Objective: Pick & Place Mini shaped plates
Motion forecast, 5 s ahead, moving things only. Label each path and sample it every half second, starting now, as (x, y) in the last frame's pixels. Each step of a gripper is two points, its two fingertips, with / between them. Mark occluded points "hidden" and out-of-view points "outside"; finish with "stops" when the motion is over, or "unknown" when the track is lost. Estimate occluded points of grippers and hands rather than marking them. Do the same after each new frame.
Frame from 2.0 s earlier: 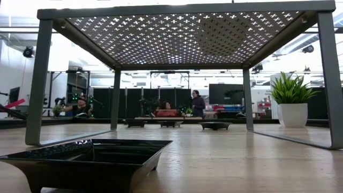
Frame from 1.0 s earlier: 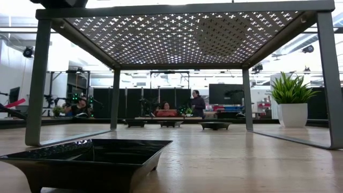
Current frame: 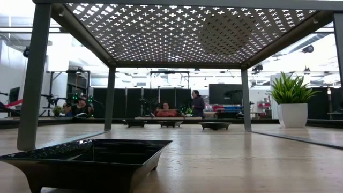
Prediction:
black square mini plate: (87, 164) (87, 164) (87, 164) (87, 164) (95, 162) hidden hidden hidden hidden (174, 9) (170, 16)
left gripper: outside (36, 27)/(0, 38) (58, 88)/(0, 114) (88, 137)/(25, 177) (87, 158)/(61, 184) outside outside outside outside (166, 2)/(163, 10) (163, 7)/(161, 15)

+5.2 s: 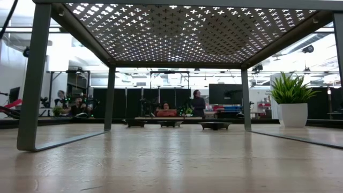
black square mini plate: (167, 20) (170, 29) (169, 36) stops
left gripper: (161, 11)/(159, 19) (165, 20)/(162, 28) (165, 24)/(156, 33) (160, 13)/(146, 26) outside outside outside outside outside outside outside

